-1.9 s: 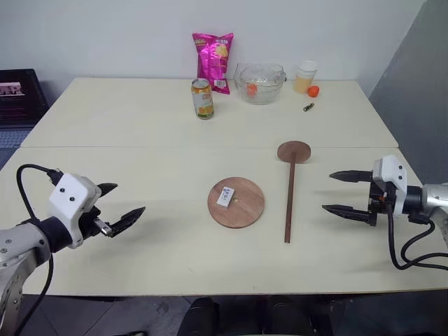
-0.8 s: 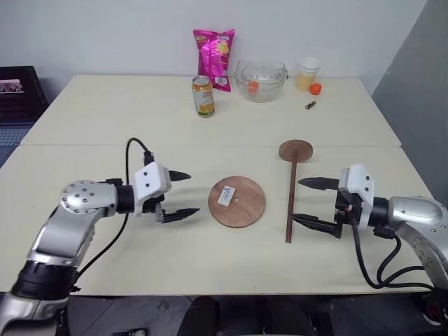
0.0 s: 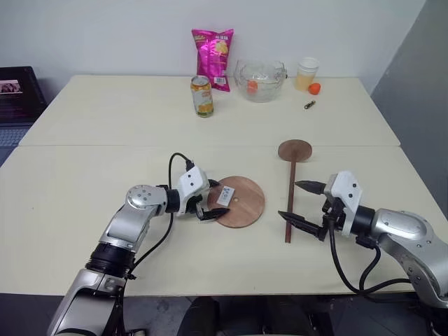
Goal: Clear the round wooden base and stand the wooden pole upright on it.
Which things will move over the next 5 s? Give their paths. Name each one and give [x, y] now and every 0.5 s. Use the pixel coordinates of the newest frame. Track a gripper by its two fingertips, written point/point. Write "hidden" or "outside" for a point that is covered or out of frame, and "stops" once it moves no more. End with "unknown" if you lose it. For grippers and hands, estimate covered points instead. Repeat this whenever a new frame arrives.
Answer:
small white eraser: [225, 197] [226, 197] [213, 189] [212, 154] [212, 152] [212, 152] [210, 152] [209, 153] stops
wooden pole with round top: [292, 178] [292, 178] [292, 178] [295, 178] [295, 178] [295, 178] [293, 178] [291, 178] [291, 178] [282, 149] [256, 110]
left gripper: [221, 184]/[230, 209] [227, 187]/[234, 206] [211, 180]/[219, 196] [105, 161]/[110, 162] [109, 175]/[116, 178] [156, 181]/[171, 200] [189, 187]/[198, 211] [221, 193]/[225, 222] [221, 194]/[226, 222] [216, 191]/[221, 218] [183, 195]/[193, 218]
right gripper: [294, 183]/[278, 211] [292, 181]/[275, 210] [286, 184]/[275, 219] [272, 179]/[268, 218] [271, 178]/[269, 216] [284, 171]/[274, 203] [283, 174]/[274, 194] [281, 176]/[274, 184] [283, 181]/[279, 186] [278, 154]/[274, 158] [251, 123]/[246, 128]

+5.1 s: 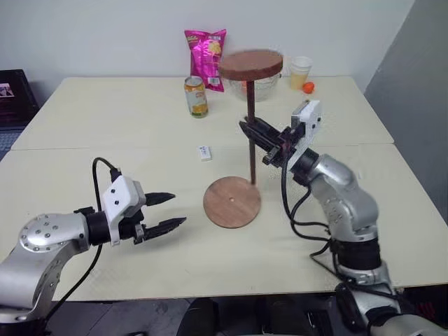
small white eraser: [205, 153] [205, 153] [205, 153] [205, 153] [205, 153] [206, 157] [207, 161] [207, 161] [207, 163] [206, 161] [206, 156]
wooden pole with round top: [251, 102] [226, 118] [223, 135] [224, 141] [225, 144] [225, 148] [227, 151] [230, 151] [231, 153] [230, 153] [230, 149]
left gripper: [176, 196]/[187, 218] [186, 204]/[195, 228] [186, 204]/[194, 228] [185, 204]/[193, 228] [186, 202]/[195, 225] [189, 202]/[197, 225] [190, 201]/[198, 225] [187, 206]/[195, 230] [188, 206]/[195, 229] [189, 203]/[196, 227] [192, 202]/[199, 225]
right gripper: [244, 117]/[239, 123] [220, 134]/[215, 140] [218, 147]/[214, 153] [219, 152]/[215, 159] [220, 156]/[216, 163] [221, 160]/[216, 166] [222, 162]/[218, 169] [224, 163]/[220, 168] [225, 165]/[221, 170] [226, 169]/[219, 177] [233, 186]/[218, 206]

